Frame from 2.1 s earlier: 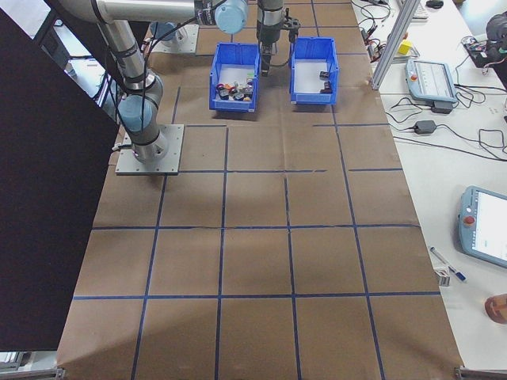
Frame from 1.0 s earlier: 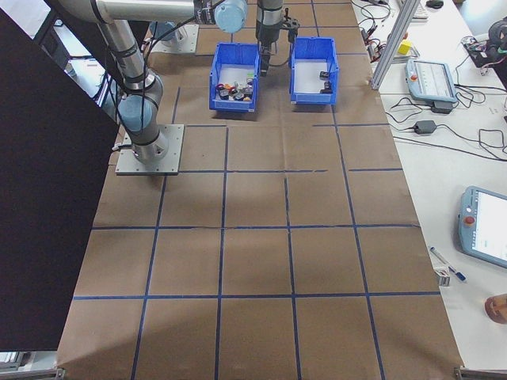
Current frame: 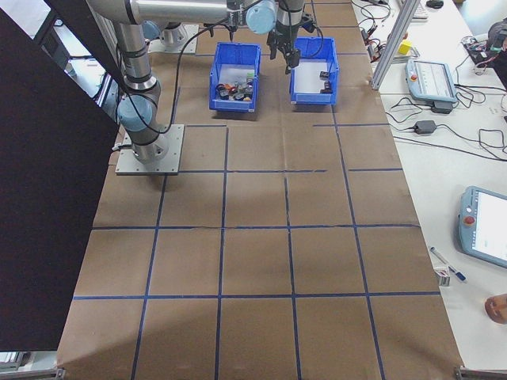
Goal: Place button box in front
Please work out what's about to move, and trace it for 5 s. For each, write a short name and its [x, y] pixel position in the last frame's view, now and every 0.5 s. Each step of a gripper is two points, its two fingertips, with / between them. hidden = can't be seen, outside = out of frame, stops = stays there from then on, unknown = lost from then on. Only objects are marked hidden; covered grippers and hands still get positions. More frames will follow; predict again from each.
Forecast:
blue bin of colorful buttons: [235, 77] [235, 77] [235, 77] [237, 72] [239, 64] [242, 56] [244, 49] [247, 43] [257, 32] [279, 31] [303, 35]
blue bin of black parts: [314, 70] [314, 70] [314, 70] [314, 70] [314, 70] [314, 70] [324, 69] [336, 68] [350, 84] [342, 103] [328, 121]
left gripper: outside outside [208, 67]/[227, 67] [210, 63]/[226, 63] [214, 55]/[225, 55] [219, 47]/[224, 47] [221, 40]/[225, 40] [223, 34]/[227, 34] [234, 19]/[238, 19] [255, 18]/[259, 18] [278, 22]/[282, 22]
right gripper: [273, 59]/[288, 74] [277, 51]/[296, 61] [282, 44]/[304, 48] [285, 45]/[307, 46] [285, 53]/[303, 55] [285, 61]/[300, 63] [296, 62]/[306, 63] [310, 60]/[315, 61] [323, 75]/[328, 76] [315, 93]/[320, 94] [300, 109]/[305, 110]

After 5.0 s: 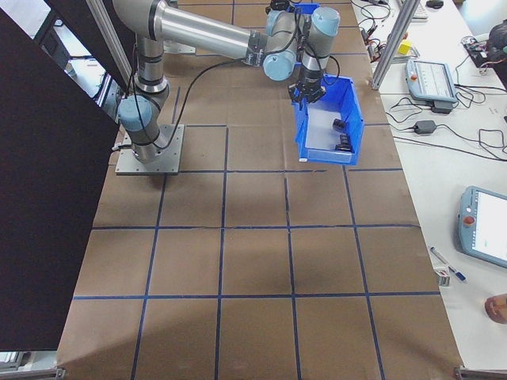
blue bin of colorful buttons: [302, 33] [313, 53] [315, 62] [315, 69] [315, 74] stops
blue bin of black parts: [329, 120] [316, 127] [308, 129] [300, 131] [290, 130] [277, 123] [266, 113] [257, 95] [249, 78] [245, 80] [240, 83]
left gripper: [277, 21]/[281, 21] [289, 39]/[293, 39] [289, 45]/[299, 45] [289, 50]/[304, 50] [280, 40]/[299, 41] [268, 20]/[287, 21] outside outside outside outside outside
right gripper: [301, 108]/[306, 109] [287, 118]/[292, 118] [279, 120]/[284, 120] [272, 121]/[277, 121] [262, 119]/[267, 119] [249, 113]/[254, 113] [239, 104]/[244, 104] [232, 86]/[237, 86] [225, 68]/[230, 68] [221, 71]/[225, 71] [217, 73]/[221, 73]

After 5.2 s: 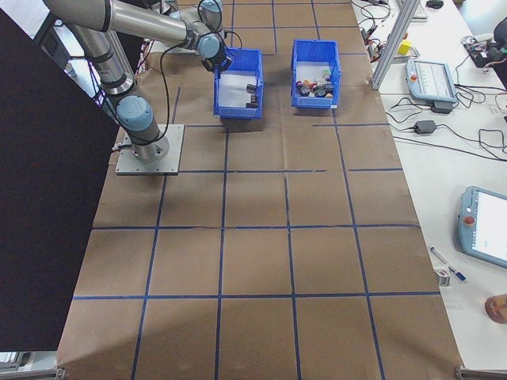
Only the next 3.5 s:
right gripper: [215, 74]/[219, 74] [213, 74]/[222, 74] [221, 66]/[236, 68] [229, 57]/[250, 60] [243, 57]/[259, 63] [260, 61]/[267, 70] [272, 64]/[272, 76] [269, 64]/[269, 77]

